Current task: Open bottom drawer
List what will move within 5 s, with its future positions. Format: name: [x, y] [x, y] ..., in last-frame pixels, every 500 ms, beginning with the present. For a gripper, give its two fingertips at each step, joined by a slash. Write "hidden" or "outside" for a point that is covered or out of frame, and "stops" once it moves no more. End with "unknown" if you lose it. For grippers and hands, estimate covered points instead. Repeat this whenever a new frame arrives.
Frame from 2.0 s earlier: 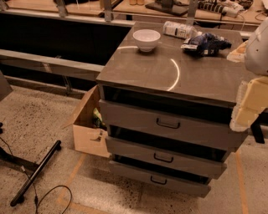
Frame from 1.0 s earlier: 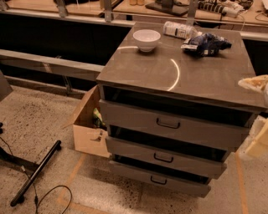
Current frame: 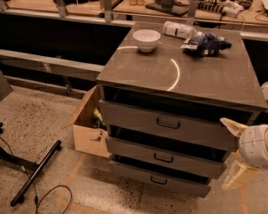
robot gripper with yellow fingers: [221, 119]/[223, 187] [220, 125]/[223, 193] [218, 145]/[224, 212] [209, 159]/[217, 212] [201, 167]/[209, 212] [194, 169]/[204, 212] [188, 171]/[198, 212] [182, 174]/[190, 212] [180, 175]/[188, 212] [181, 178]/[187, 212] [184, 178]/[188, 212]

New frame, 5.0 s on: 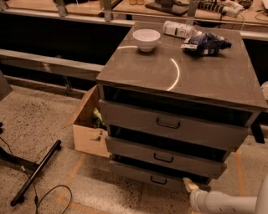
grey drawer with black handle: [160, 175] [160, 175] [160, 175] [160, 175] [160, 175] [159, 177] [158, 180] [158, 181] stops
robot gripper with yellow fingers: [184, 178]/[188, 212] [186, 178]/[186, 212] [187, 175]/[183, 210] [184, 176]/[180, 205] [183, 177]/[178, 196] [182, 181]/[179, 193] [181, 186]/[179, 195] [182, 188]/[180, 196] [181, 187]/[180, 201] [181, 185]/[180, 203] [182, 185]/[180, 199]

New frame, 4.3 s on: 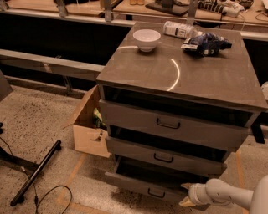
grey drawer with black handle: [158, 183] [158, 183] [158, 183] [158, 183] [158, 183] [158, 183] [158, 183] [158, 185] [157, 188] [156, 193] [155, 196]
robot gripper with yellow fingers: [181, 185]/[179, 204] [182, 185]/[180, 200] [182, 185]/[181, 196] [182, 185]/[182, 192] [182, 184]/[181, 189] [181, 183]/[181, 186] [181, 184]/[180, 186] [182, 189]/[182, 192] [183, 196]/[183, 199] [183, 208]/[183, 210] [183, 212]/[183, 212]

